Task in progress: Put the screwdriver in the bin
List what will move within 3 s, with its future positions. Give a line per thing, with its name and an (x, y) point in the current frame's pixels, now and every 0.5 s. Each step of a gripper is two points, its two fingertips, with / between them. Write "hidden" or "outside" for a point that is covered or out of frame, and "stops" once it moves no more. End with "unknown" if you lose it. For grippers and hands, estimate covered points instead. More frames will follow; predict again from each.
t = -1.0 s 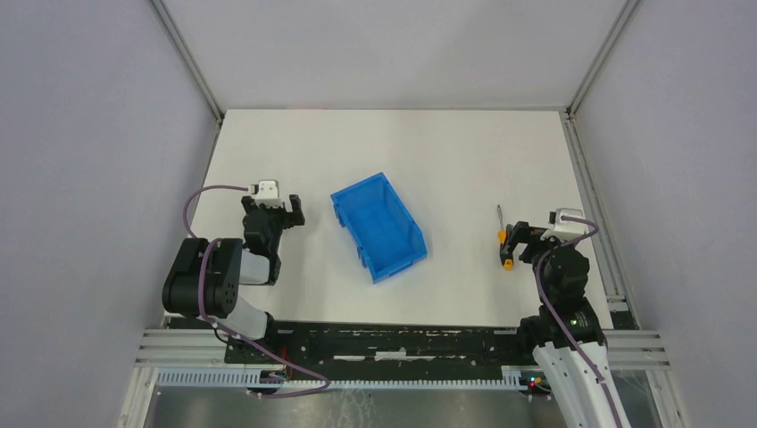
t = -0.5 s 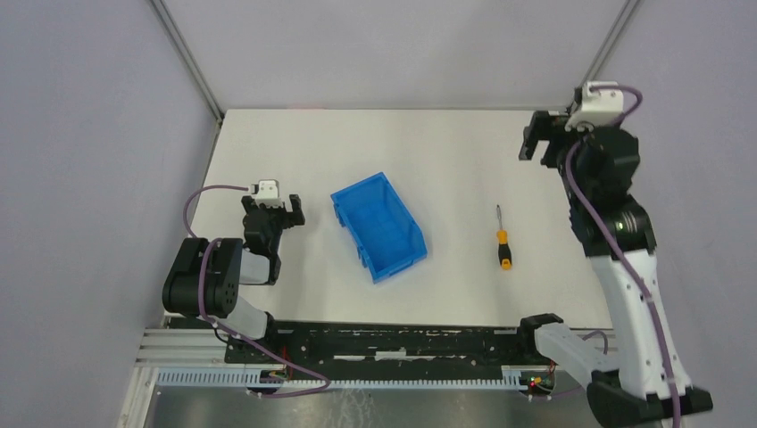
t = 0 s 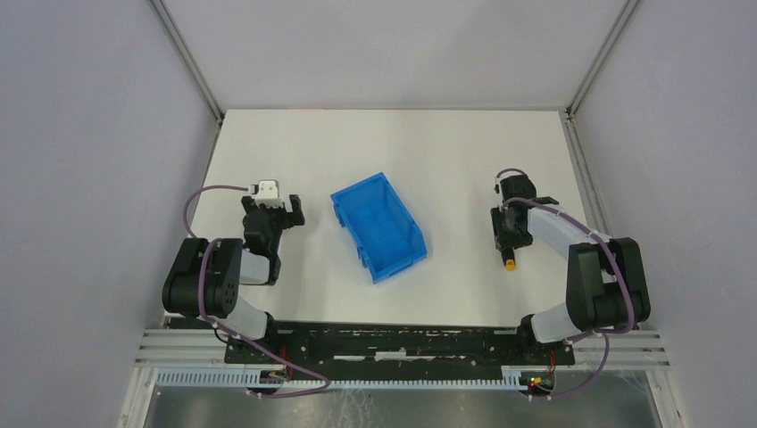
orange and black screwdriver: (503, 238) (502, 182) (396, 167) (385, 231) stops
right gripper: (498, 246)/(512, 245) (496, 191)/(510, 189) (397, 180)/(408, 173) (385, 239)/(394, 231) (385, 238)/(395, 230) (407, 231)/(427, 225) (457, 278)/(481, 271)

